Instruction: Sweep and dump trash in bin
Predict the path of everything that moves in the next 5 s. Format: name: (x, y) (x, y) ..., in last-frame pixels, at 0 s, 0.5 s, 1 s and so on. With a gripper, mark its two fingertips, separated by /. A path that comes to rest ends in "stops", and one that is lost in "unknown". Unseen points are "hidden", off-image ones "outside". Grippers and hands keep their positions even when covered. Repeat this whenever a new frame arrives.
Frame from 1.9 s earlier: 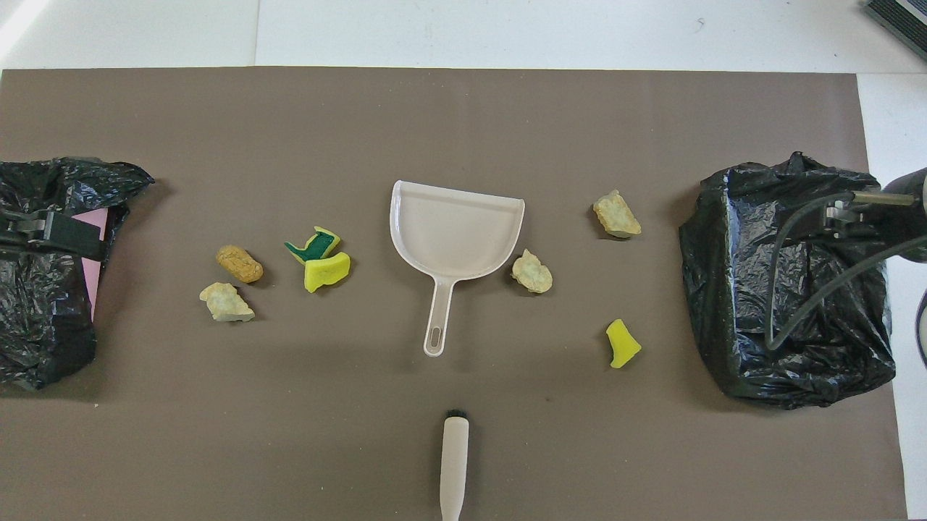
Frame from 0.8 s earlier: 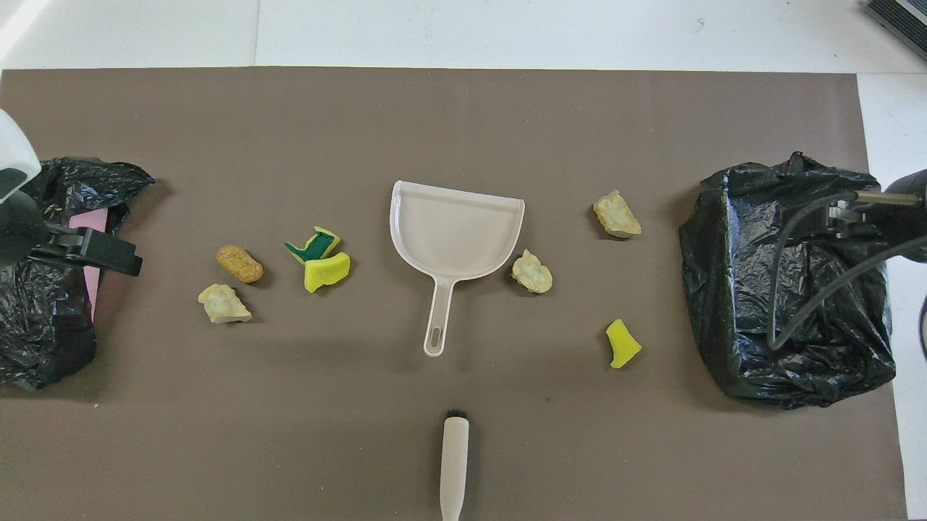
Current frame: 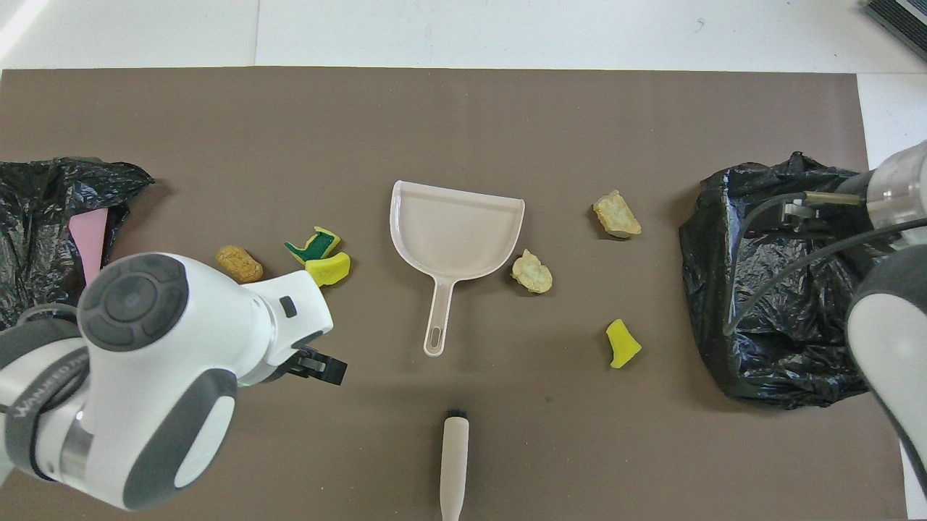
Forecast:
beige dustpan: (453, 242) (453, 242) (453, 242) (453, 242) (453, 242) (454, 240) (458, 227) (433, 216) (436, 239) (455, 261) (443, 277)
beige hand brush: (453, 485) (453, 485) (453, 485) (453, 485) (453, 485) (452, 486) (446, 485) (421, 475) (356, 415) (269, 351) (179, 332)
robot's left gripper: (325, 366)/(265, 347) (410, 446)/(352, 430) outside/(419, 516) outside outside outside outside (425, 519)/(410, 517) (364, 445)/(348, 446) (285, 378)/(269, 382) (192, 358)/(176, 363)
robot's right gripper: (829, 240)/(751, 229) (649, 243)/(582, 233) (541, 259)/(481, 248) (470, 293)/(416, 282) (461, 315)/(411, 303) (448, 311)/(430, 306) (455, 295)/(437, 291) (477, 285)/(459, 293) (518, 270)/(508, 286) (535, 267)/(531, 285) (515, 274)/(512, 292)

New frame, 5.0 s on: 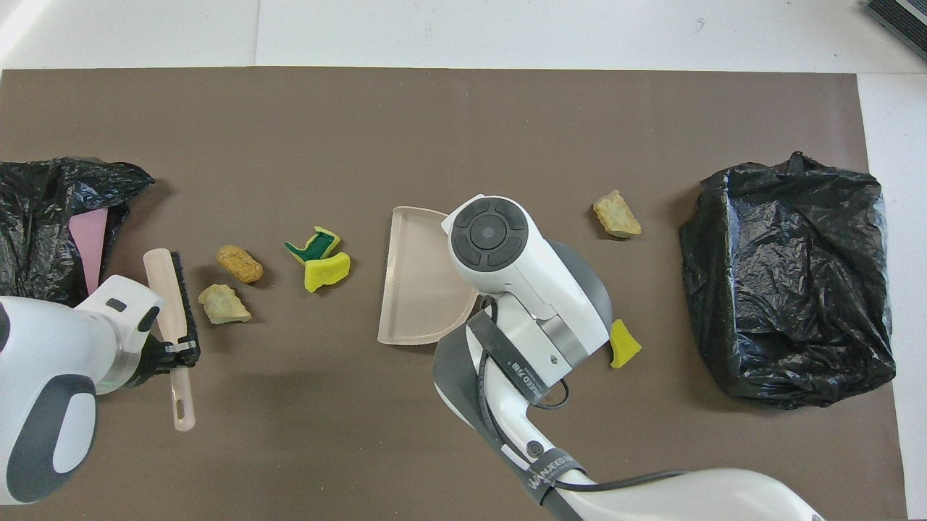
beige dustpan: (442, 278) (437, 288) (437, 288) (437, 288) (437, 288) (437, 288) (433, 292) stops
beige hand brush: (172, 331) (178, 318) (217, 290) (293, 285) (364, 300) (328, 305) (237, 314) (206, 340) (288, 336) (365, 340) (343, 326)
brown nugget: (239, 263) (239, 263) (256, 263) (322, 265) (396, 280) (408, 282) (405, 286) (404, 291) (404, 291) (420, 293) (417, 284)
pale ridged pastry piece: (225, 302) (225, 302) (226, 302) hidden hidden hidden (249, 302) (249, 302) (311, 281) (396, 284) (389, 275)
green and yellow sponge piece: (313, 246) (313, 246) (320, 246) (357, 254) (428, 284) (443, 287) (440, 290) (439, 295) stops
larger yellow sponge piece: (326, 271) (326, 271) (329, 271) (352, 283) (401, 321) (412, 325) (409, 328) (410, 333) (410, 333) (413, 335) (415, 327)
robot's left gripper: (187, 358)/(171, 364) (190, 344)/(175, 348) (221, 310)/(206, 311) (305, 313)/(291, 313) (379, 332)/(365, 330) (345, 332)/(331, 334) (244, 337)/(229, 343) (218, 361)/(203, 369) (303, 360)/(289, 364) (376, 369)/(362, 369) (350, 351)/(336, 352)

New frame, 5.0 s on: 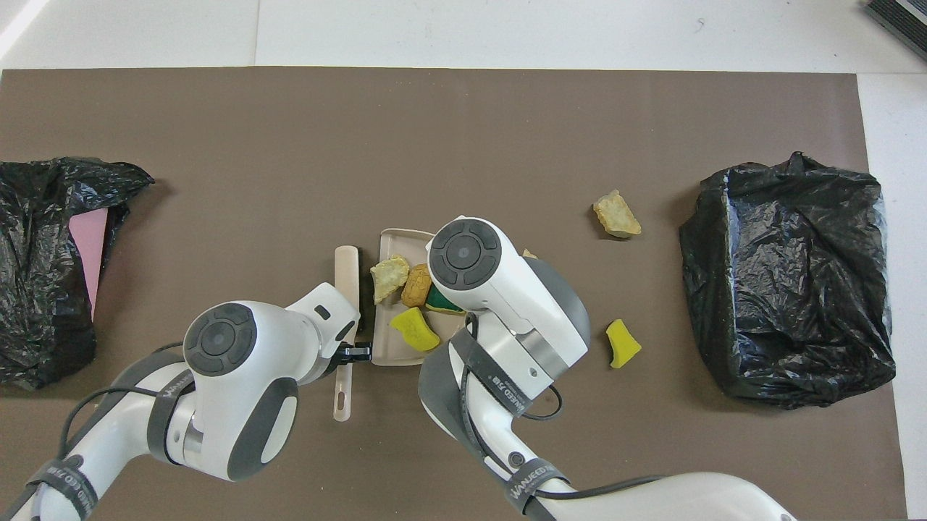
beige dustpan: (432, 297) (445, 282) (454, 283) (456, 300) (458, 306) (458, 307) (458, 307) (478, 282) (602, 268) (736, 269) (832, 274)
beige hand brush: (345, 327) (327, 319) (320, 315) (330, 318) (363, 336) (387, 348) (357, 341) (349, 386) (382, 417) (393, 423) (400, 427)
brown nugget: (416, 285) (427, 270) (432, 271) (434, 289) (437, 296) (442, 298) (442, 300) (464, 275) (587, 261) (718, 261) (811, 267)
pale ridged pastry piece: (390, 276) (378, 261) (373, 254) (374, 255) (396, 256) (426, 266) (430, 269) (452, 242) (569, 228) (695, 229) (785, 235)
green and yellow sponge piece: (445, 297) (458, 279) (465, 279) (466, 296) (469, 302) (469, 312) (469, 314) (494, 291) (621, 278) (754, 278) (852, 280)
larger yellow sponge piece: (414, 329) (427, 314) (436, 316) (440, 333) (443, 339) (442, 342) (442, 343) (465, 321) (591, 310) (724, 310) (823, 314)
robot's left gripper: (354, 353)/(340, 353) (325, 340)/(311, 342) (331, 342)/(317, 344) (334, 344)/(320, 345) (364, 367)/(350, 363) (392, 383)/(378, 379) (363, 369)/(347, 369) (362, 411)/(347, 415) (410, 454)/(395, 457) (422, 446)/(382, 455) (391, 349)/(339, 363)
robot's right gripper: (505, 291)/(503, 309) (514, 278)/(512, 297) (528, 269)/(528, 288) (527, 283)/(528, 301) (530, 290)/(531, 308) (530, 291)/(531, 309) (530, 290)/(531, 308) (556, 266)/(557, 284) (695, 237)/(698, 258) (852, 239)/(857, 260) outside

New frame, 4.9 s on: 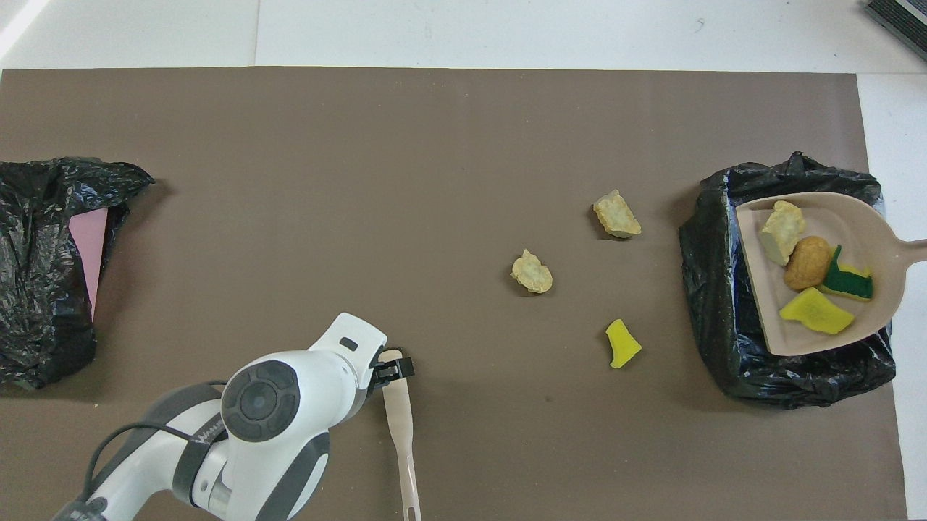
beige dustpan: (829, 271) (843, 285) (850, 285) (856, 294) (879, 289) (896, 285) (892, 274) (824, 242) (690, 194) (541, 168) (459, 177)
brown nugget: (807, 263) (825, 279) (814, 282) (777, 299) (780, 300) (782, 300) (782, 300) hidden hidden (782, 300) (782, 300)
pale ridged pastry piece: (782, 232) (797, 249) (790, 249) (744, 267) (743, 268) (743, 268) (743, 268) hidden hidden (743, 268) (743, 268)
green and yellow sponge piece: (847, 278) (869, 286) (865, 287) (838, 305) (853, 315) (839, 321) (820, 321) hidden (820, 321) stops
larger yellow sponge piece: (817, 311) (843, 324) (823, 328) (782, 340) (786, 341) (786, 343) (784, 344) hidden (784, 344) stops
robot's left gripper: (399, 370)/(347, 385) (352, 289)/(299, 298) (288, 253)/(227, 256) (213, 229)/(146, 233) (162, 226)/(88, 225) (131, 223)/(50, 217) (133, 230)/(53, 225) (138, 232)/(59, 226) stops
robot's right gripper: outside outside outside outside outside outside outside outside (802, 232)/(786, 253) (595, 244)/(573, 251) (473, 247)/(453, 247)

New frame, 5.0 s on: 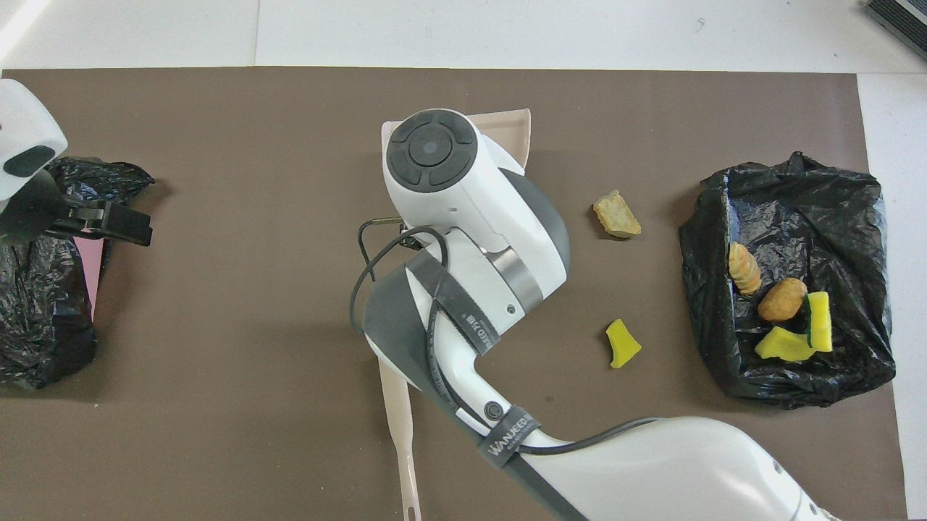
beige dustpan: (453, 178) (412, 202) (400, 211) stops
beige hand brush: (400, 427) (400, 427) (400, 427) (400, 427) (400, 427) hidden (400, 427) (400, 427) (397, 431) (410, 431) (472, 423)
robot's left gripper: (142, 235)/(63, 229) (140, 234)/(61, 228) (140, 234)/(61, 229) (140, 235)/(61, 229) (147, 234)/(69, 228) (226, 216)/(155, 211) (354, 240)/(293, 232) (415, 275)/(361, 267) (418, 275)/(366, 271) (414, 276)/(374, 273) (401, 275)/(383, 273)
robot's right gripper: (467, 248)/(447, 248) (420, 267)/(401, 267) (408, 273)/(390, 273) (415, 273)/(385, 273) (427, 299)/(374, 301) (432, 429)/(376, 439) (439, 480)/(389, 492) (431, 477)/(386, 488) (416, 485)/(396, 490) (415, 487)/(399, 490) (479, 484)/(461, 484)

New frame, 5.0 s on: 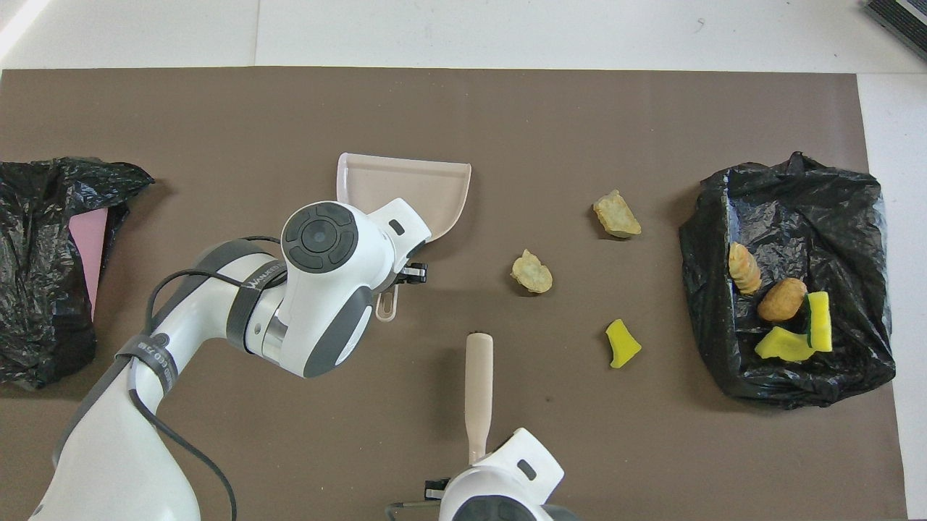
beige dustpan: (401, 213) (350, 187) (329, 214) (347, 256) (388, 293) (406, 302) (409, 300) (408, 294) (403, 286) stops
beige hand brush: (478, 423) (596, 404) (638, 400) (631, 381) (582, 333) (545, 297) (499, 310) (478, 311) (532, 260) (637, 226) (651, 234)
small pale food chunk: (532, 272) (532, 272) (532, 272) (532, 272) (521, 267) (507, 260) (465, 268) (434, 270) (422, 264) (428, 261) (431, 260)
small yellow sponge piece: (623, 343) (623, 343) (623, 343) (604, 339) (555, 310) (515, 289) (469, 306) (424, 320) (410, 314) (413, 313) (418, 313)
robot's left gripper: (400, 274)/(382, 272) (318, 258)/(301, 250) (255, 270)/(241, 257) (263, 292)/(255, 275) (316, 324)/(312, 306) (330, 329)/(326, 311) (335, 330)/(331, 313) (338, 329)/(333, 311) (331, 321)/(325, 304) (333, 321)/(327, 304) (339, 323)/(332, 307)
robot's right gripper: (487, 484)/(470, 484) (593, 458)/(576, 454) (656, 447)/(639, 441) (638, 435)/(622, 430) (574, 377)/(559, 373) (548, 337)/(533, 336) (522, 350)/(508, 353) (474, 376)/(459, 378) (552, 310)/(536, 311) (657, 275)/(641, 277) (683, 276)/(668, 280)

